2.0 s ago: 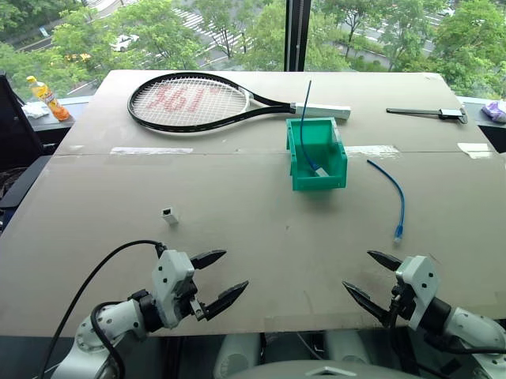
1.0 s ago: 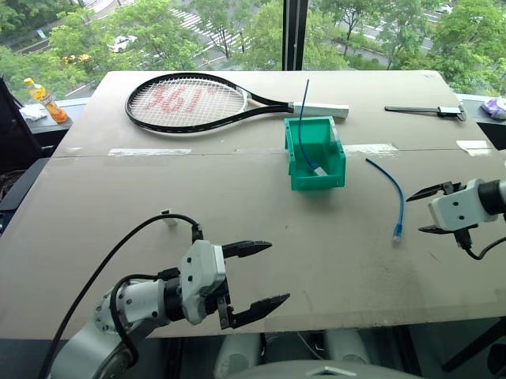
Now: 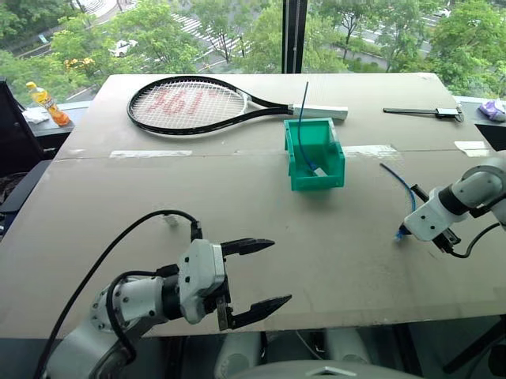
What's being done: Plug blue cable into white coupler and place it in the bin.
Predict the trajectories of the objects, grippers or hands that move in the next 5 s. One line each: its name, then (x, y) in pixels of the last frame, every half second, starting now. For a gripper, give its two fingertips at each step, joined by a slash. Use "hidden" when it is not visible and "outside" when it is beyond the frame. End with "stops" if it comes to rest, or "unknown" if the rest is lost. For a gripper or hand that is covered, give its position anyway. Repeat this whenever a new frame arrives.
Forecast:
blue network cable: (408, 199) (391, 201) (365, 205) (344, 208) (344, 208) (345, 205) (363, 216) (370, 189) (374, 184) (379, 179) (380, 172)
left gripper: (275, 242)/(292, 296) (264, 230)/(281, 273) (259, 223)/(277, 261) (261, 214)/(277, 248) (284, 214)/(294, 236) (303, 217)/(306, 223) (323, 215)/(324, 222) (324, 194)/(327, 203) (325, 192)/(326, 201) (324, 191)/(326, 201) (269, 168)/(281, 193)
right gripper: (398, 231)/(406, 235) (373, 219)/(376, 233) (342, 206)/(344, 232) (324, 197)/(324, 237) (363, 215)/(349, 252) (396, 229)/(370, 264) (357, 232)/(331, 243) (338, 192)/(332, 194) (332, 189)/(329, 192) (332, 189)/(329, 191) (336, 183)/(333, 186)

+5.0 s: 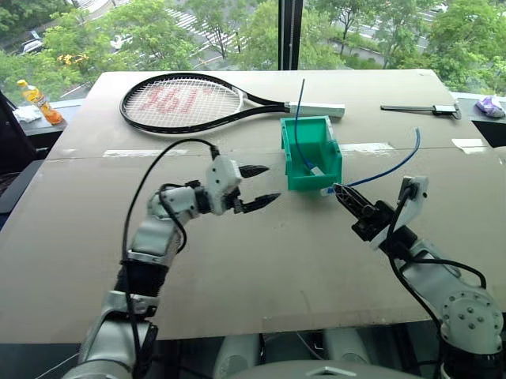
blue network cable: (380, 172) (370, 171) (366, 175) (377, 171) (390, 165) (395, 159) (330, 161) (291, 163) (281, 175) (275, 172) (276, 124)
white coupler: hidden (170, 216) (170, 216) (204, 213) (247, 209) (287, 210) (296, 216) (301, 220) (302, 221) (304, 213) (314, 175)
left gripper: (269, 168)/(281, 193) (171, 176)/(183, 193) (165, 201)/(177, 219) (201, 203)/(211, 218) (248, 203)/(253, 215) (290, 207)/(293, 216) (298, 212)/(301, 222) (303, 216)/(305, 225) (303, 217)/(305, 226) (305, 210)/(307, 219) (316, 171)/(318, 179)
right gripper: (336, 183)/(333, 186) (328, 183)/(325, 186) (327, 189)/(323, 193) (335, 191)/(332, 194) (346, 191)/(343, 195) (352, 193)/(349, 198) (320, 200)/(319, 207) (300, 205)/(300, 213) (299, 207)/(300, 215) (307, 207)/(305, 217) (350, 201)/(334, 219)

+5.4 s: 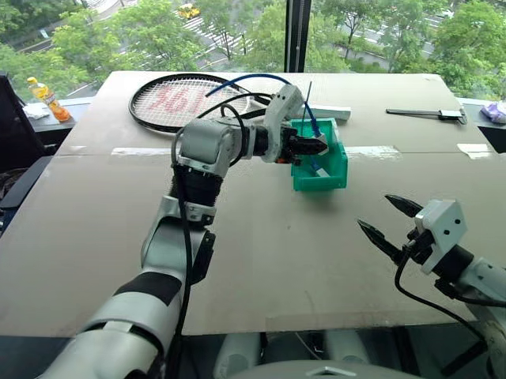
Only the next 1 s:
blue network cable: (276, 85) (296, 134) (299, 144)
white coupler: (322, 144) (320, 160) (322, 167)
left gripper: (324, 141)/(327, 147) (329, 141)/(334, 149) (287, 149)/(303, 166)
right gripper: (385, 196)/(357, 220) (398, 205)/(367, 227) (395, 200)/(365, 222)

